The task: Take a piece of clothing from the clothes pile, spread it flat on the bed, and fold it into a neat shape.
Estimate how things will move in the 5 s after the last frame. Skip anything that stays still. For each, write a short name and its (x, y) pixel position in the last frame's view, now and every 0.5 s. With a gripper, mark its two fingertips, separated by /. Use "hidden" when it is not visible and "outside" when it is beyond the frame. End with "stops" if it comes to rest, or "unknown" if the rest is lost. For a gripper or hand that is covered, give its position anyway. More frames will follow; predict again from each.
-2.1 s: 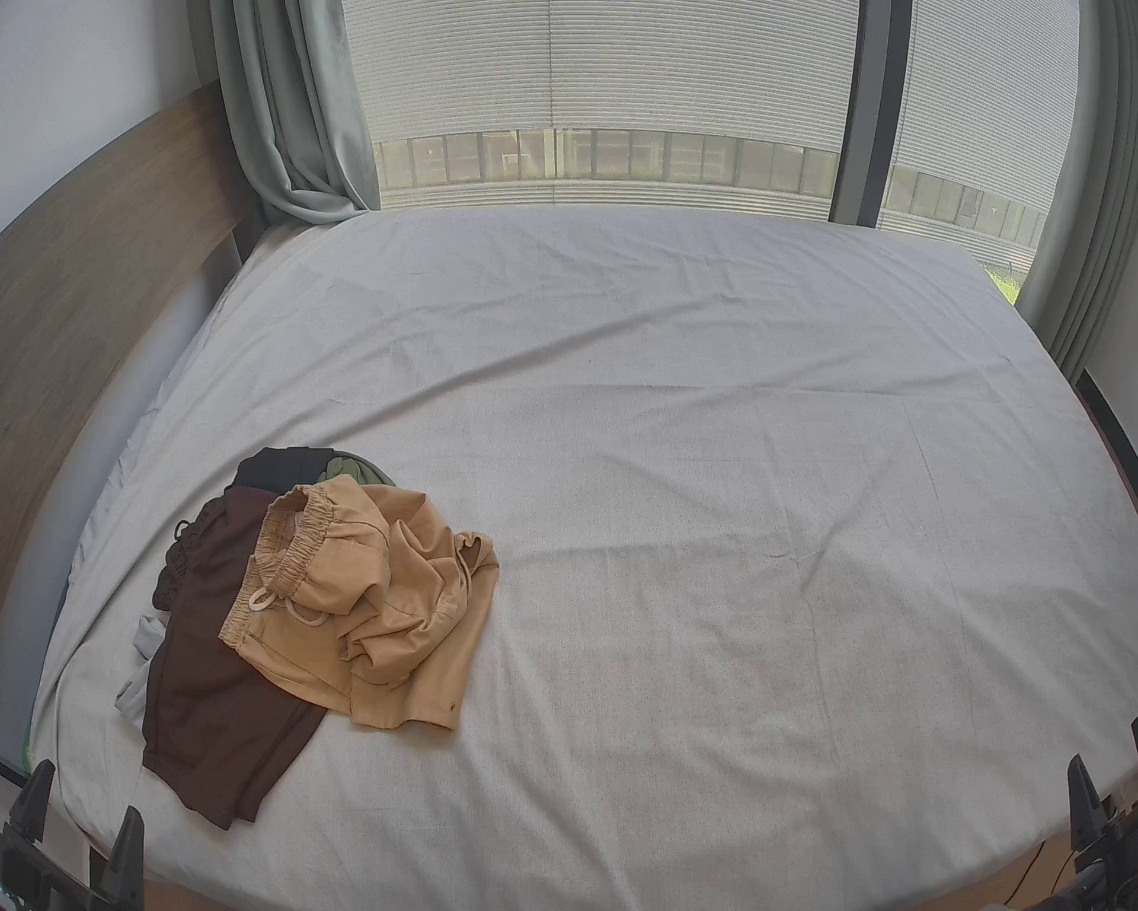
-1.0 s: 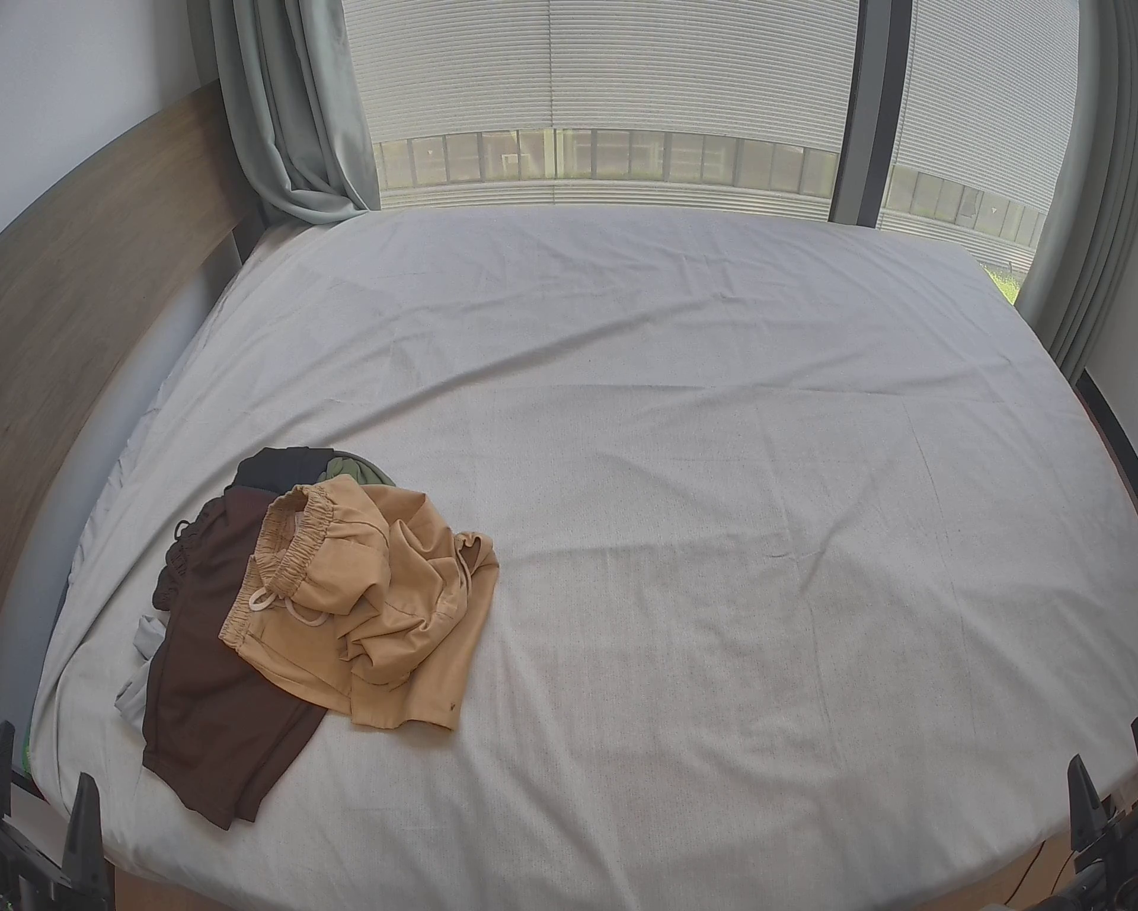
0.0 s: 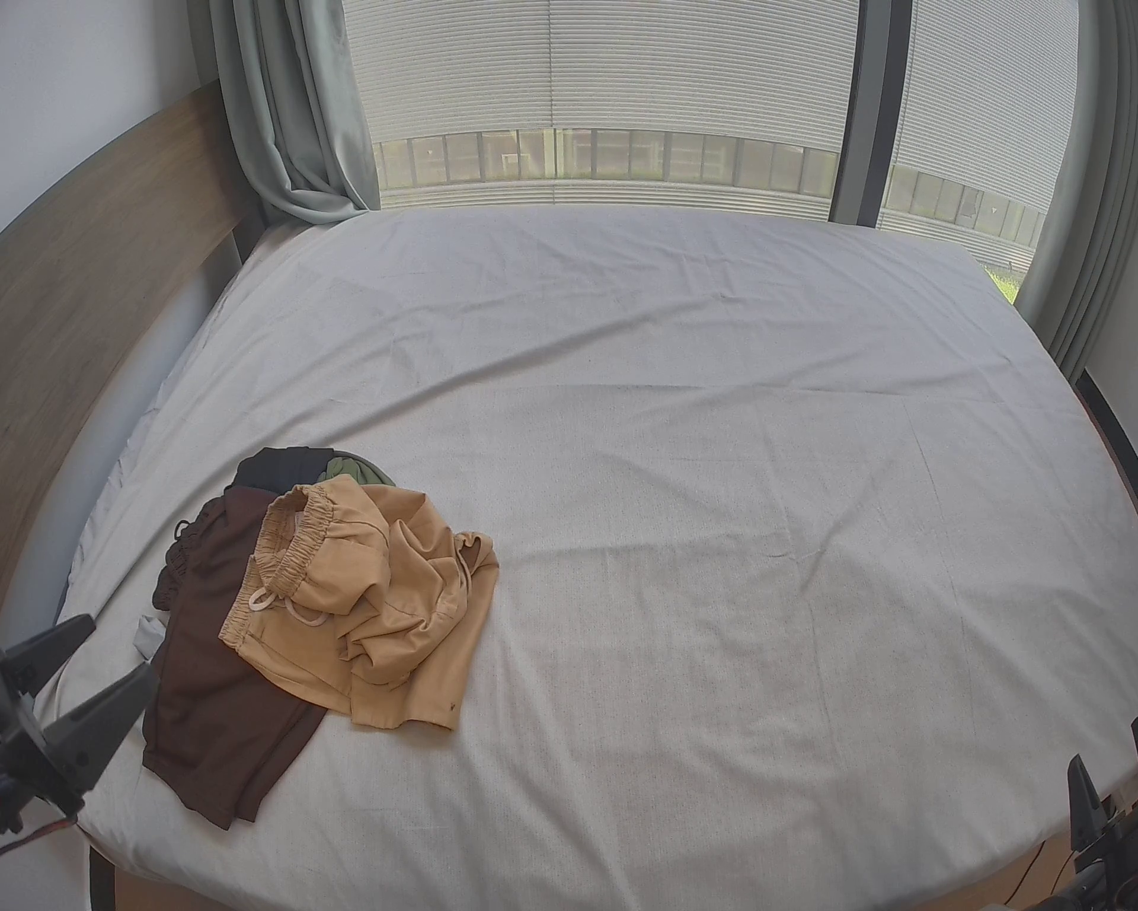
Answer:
robot's left gripper: (97, 609)/(153, 658) (171, 533)/(223, 556) (203, 493)/(258, 497) (230, 519)/(280, 510) (237, 513)/(286, 497) (265, 511)/(314, 496) (296, 519)/(346, 504) (318, 531)/(369, 519) (326, 536)/(369, 526) (349, 536)/(352, 535) (360, 492)/(362, 490)

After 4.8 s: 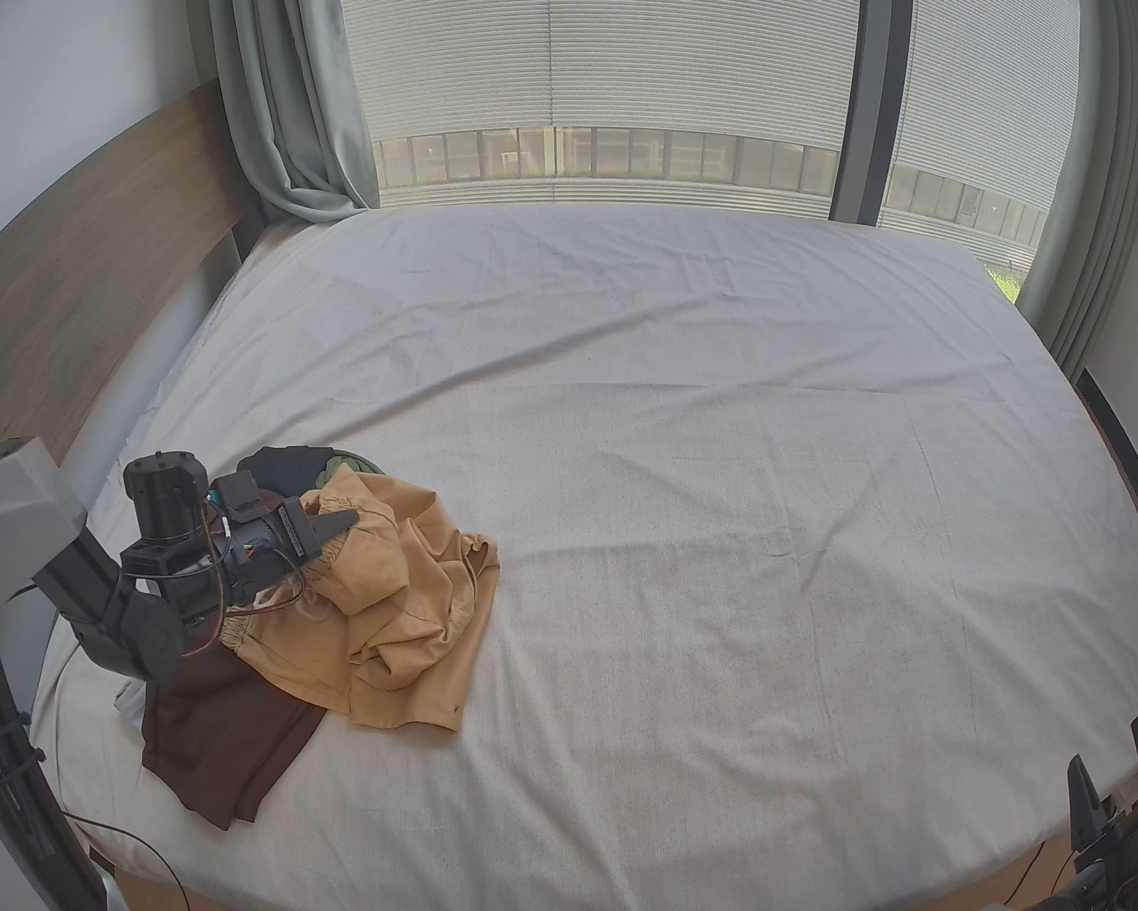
tan drawstring shorts: (368, 600) (370, 591) (373, 585) (393, 576) (431, 566) (473, 566) (510, 557) (576, 569) (625, 585) (688, 601) (742, 590)
robot's left gripper: (354, 512)/(357, 510) (359, 464)/(361, 462) (357, 440)/(358, 437) (379, 413)/(380, 409) (414, 375)/(414, 369) (465, 360)/(464, 354) (513, 333)/(513, 326) (630, 341)/(630, 334) (714, 345)/(714, 337) (815, 362)/(815, 354) (862, 295)/(860, 285)

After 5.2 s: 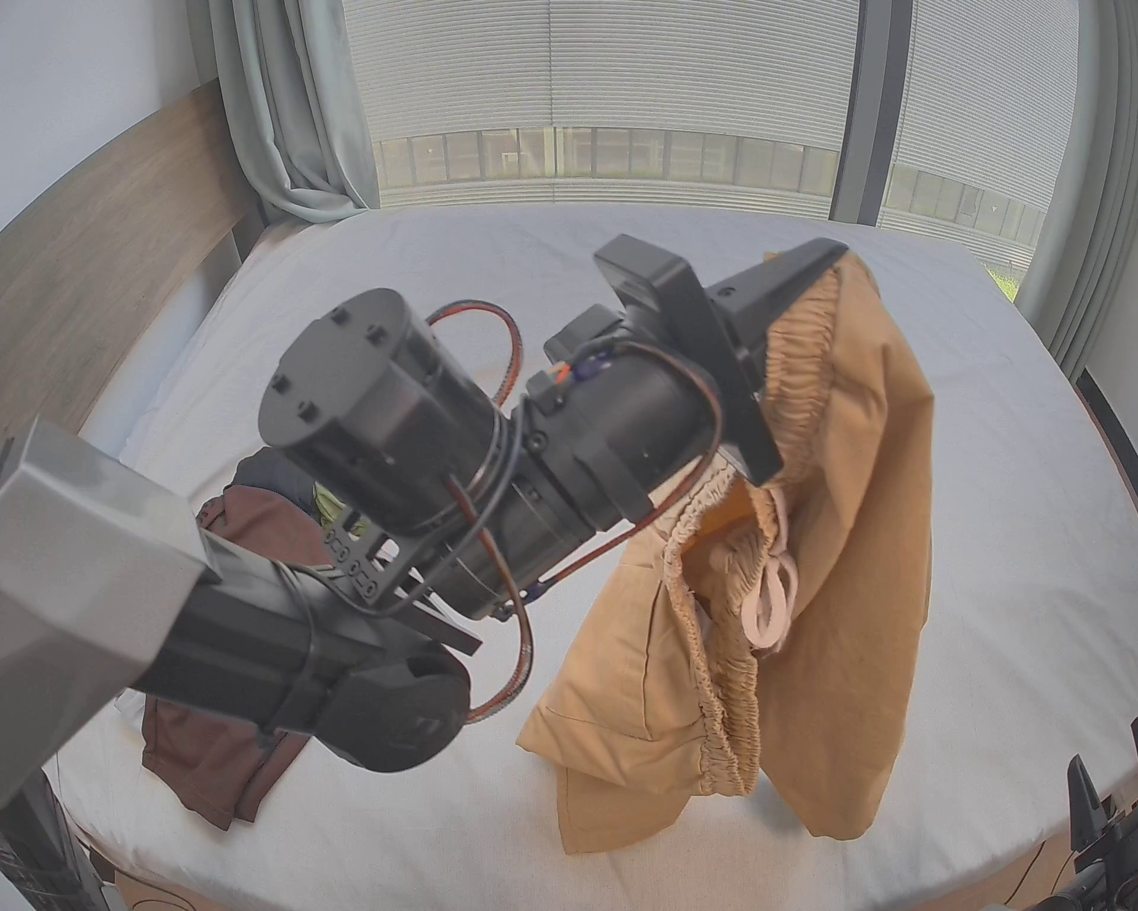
tan drawstring shorts: (756, 578) (681, 612) (647, 631) (613, 651) (593, 664) stops
robot's left gripper: (818, 243)/(814, 233) (630, 414)/(629, 407) (486, 439)/(486, 433) (438, 504)/(440, 501) (410, 537)/(412, 535) (398, 552)/(400, 550) stops
robot's right gripper: (1080, 752)/(1137, 718) (1080, 752)/(1137, 718) (1080, 752)/(1137, 718) (1080, 752)/(1137, 718) (1079, 752)/(1137, 717) (1079, 753)/(1137, 717) (1102, 730)/outside outside (1049, 489)/(1066, 474) (940, 503)/(978, 491) (874, 570)/(909, 566)

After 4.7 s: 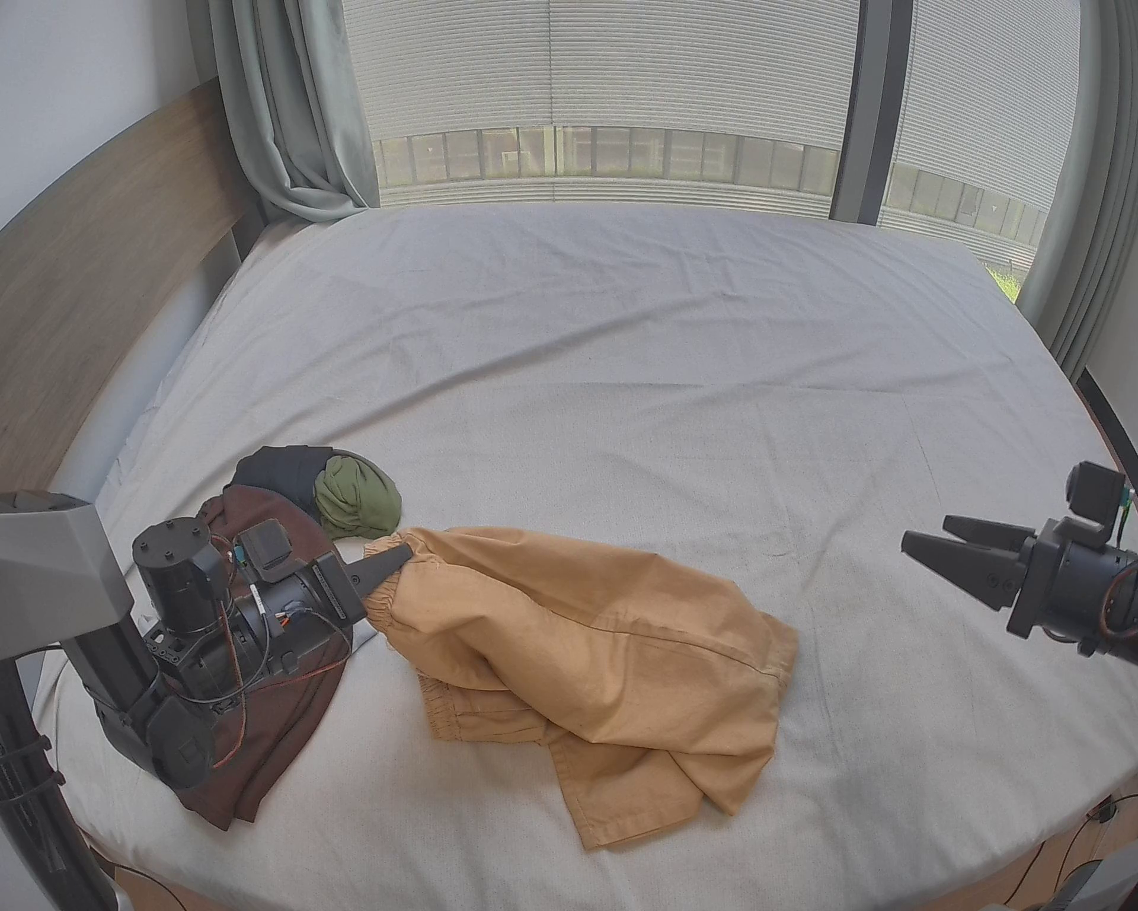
robot's right gripper: (905, 533)/(945, 518) (852, 595)/(891, 592) (829, 612)/(869, 614) (808, 634)/(848, 646) (782, 661)/(821, 676) (759, 685)/(802, 701) (736, 680)/(778, 697) (732, 668)/(774, 683) (758, 656)/(790, 669) (772, 653)/(801, 665) (740, 663)/(772, 668)

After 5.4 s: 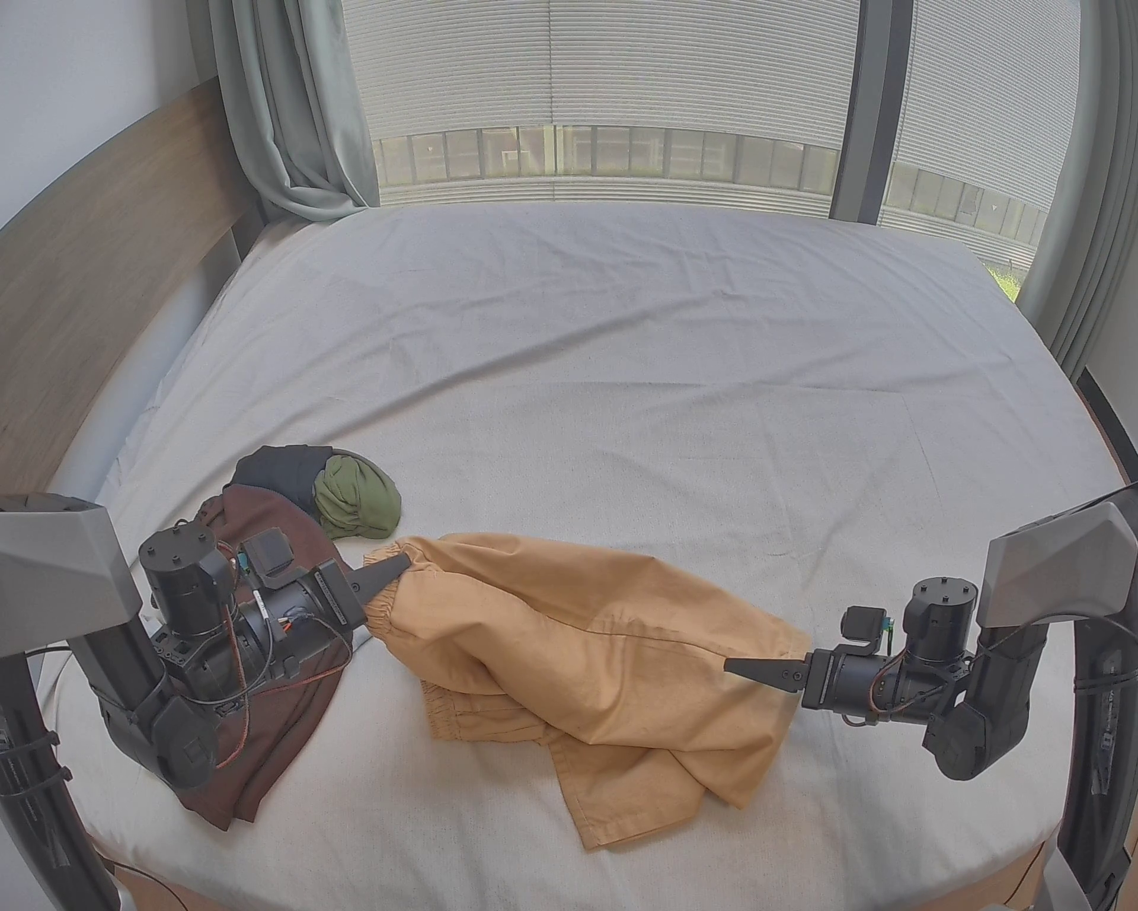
tan drawstring shorts: (594, 669) (594, 669) (595, 659) (600, 645) (604, 636) (608, 628) stops
robot's left gripper: (402, 560)/(405, 558) (404, 561)/(406, 560) (400, 545)/(402, 544) (392, 517)/(395, 516) (387, 514)/(390, 514) (379, 501)/(382, 501) (381, 503)/(384, 504) (382, 511)/(385, 511) (386, 515)/(389, 516) stops
robot's right gripper: (728, 659)/(761, 663) (741, 656)/(747, 657) (753, 630)/(754, 630) (768, 598)/(770, 598) (776, 580)/(777, 579) (798, 545)/(799, 544) stops

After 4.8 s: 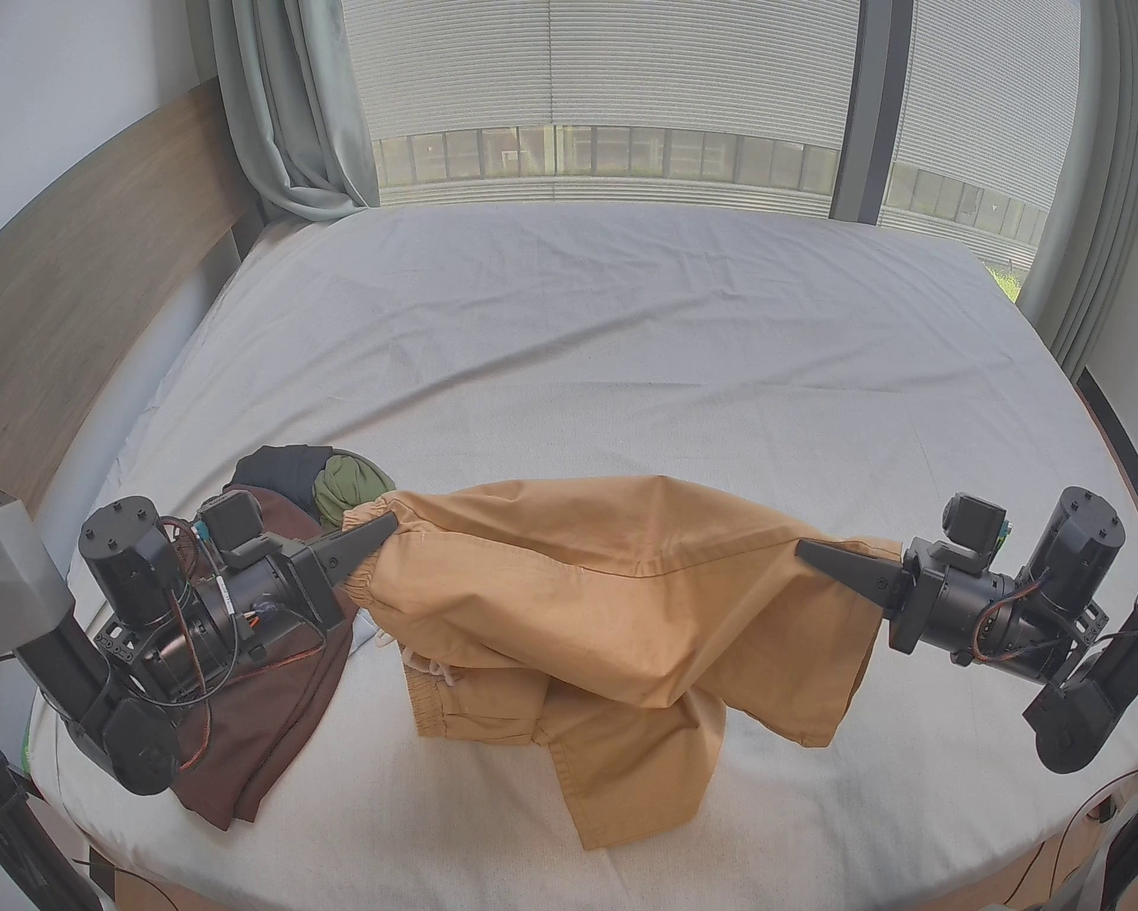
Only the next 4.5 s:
tan drawstring shorts: (612, 626) (612, 625) (616, 618) (621, 608) (621, 604) (616, 596) (608, 586) (600, 573) stops
robot's left gripper: (388, 517)/(391, 518) (388, 517)/(391, 517) (382, 511)/(386, 512) (377, 508)/(381, 508) (367, 497)/(370, 497) (360, 484)/(363, 484) (353, 447)/(357, 446) (357, 448)/(360, 447) (374, 436)/(377, 434) (395, 437)/(398, 436)
robot's right gripper: (803, 541)/(804, 540) (807, 536)/(808, 534) (825, 515)/(826, 514) (858, 481)/(859, 481) (866, 478)/(867, 478) (864, 476)/(865, 475) (855, 445)/(857, 445) (838, 419)/(840, 420) (826, 428)/(828, 428) (820, 425)/(822, 426)

